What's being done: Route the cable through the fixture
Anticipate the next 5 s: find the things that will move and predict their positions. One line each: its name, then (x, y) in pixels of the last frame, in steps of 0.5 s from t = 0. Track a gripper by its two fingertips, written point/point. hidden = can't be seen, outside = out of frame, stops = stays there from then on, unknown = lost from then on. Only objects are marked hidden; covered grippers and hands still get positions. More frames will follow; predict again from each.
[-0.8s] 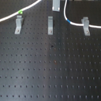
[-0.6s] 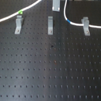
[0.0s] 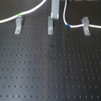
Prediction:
white cable: (54, 14) (53, 15) (52, 16) (51, 18) (51, 19) (51, 20) (51, 21) (51, 21) stops
robot gripper: outside (58, 6)/(58, 4) (56, 10)/(56, 7) (50, 15)/(50, 13) (45, 17)/(45, 14) (44, 18)/(44, 16) (45, 20)/(45, 18) (45, 22)/(45, 19) (45, 24)/(45, 21) (45, 24)/(45, 22) (45, 24)/(45, 22)

